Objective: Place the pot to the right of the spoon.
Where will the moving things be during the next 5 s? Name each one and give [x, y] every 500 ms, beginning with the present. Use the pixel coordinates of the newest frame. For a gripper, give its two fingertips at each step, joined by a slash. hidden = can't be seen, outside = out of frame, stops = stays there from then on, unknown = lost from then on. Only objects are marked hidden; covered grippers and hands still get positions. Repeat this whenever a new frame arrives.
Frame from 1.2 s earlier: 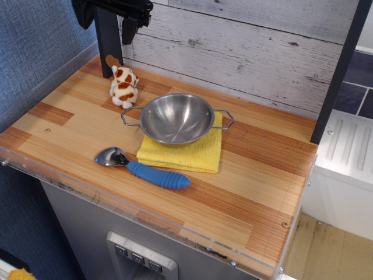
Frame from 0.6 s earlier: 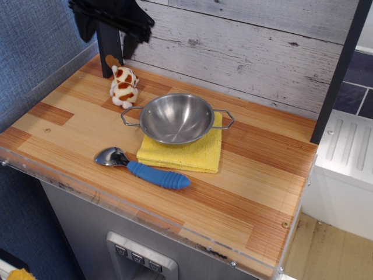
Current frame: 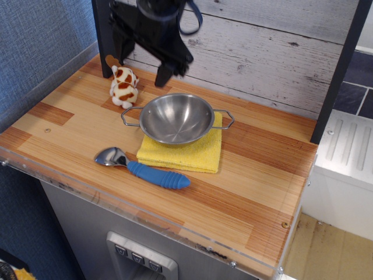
steel pot: [177, 118] [177, 118] [177, 118] [177, 118] [177, 118] [176, 117] [167, 96] [210, 116] [241, 144] [241, 177] [235, 186]
black robot gripper: [121, 61]/[159, 87] [149, 81]/[180, 118] [174, 96]/[195, 135] [179, 114]/[196, 150] [182, 124]/[193, 147] [184, 133]/[189, 144] [179, 113]/[182, 120] [219, 139]/[222, 147] [248, 172]/[250, 180] [245, 205]/[247, 214] [236, 211]/[239, 223]

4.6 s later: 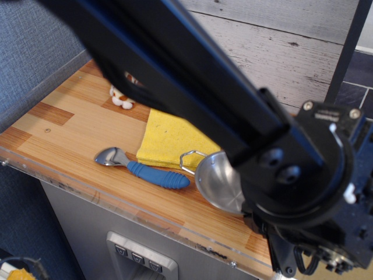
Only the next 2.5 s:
steel pot: [240, 183] [234, 186] stops
black robot gripper: [242, 209]/[245, 219] [235, 212]/[238, 224] [234, 196]/[242, 237] [248, 171]/[260, 219] [247, 141]/[267, 189] [223, 104]/[261, 142]

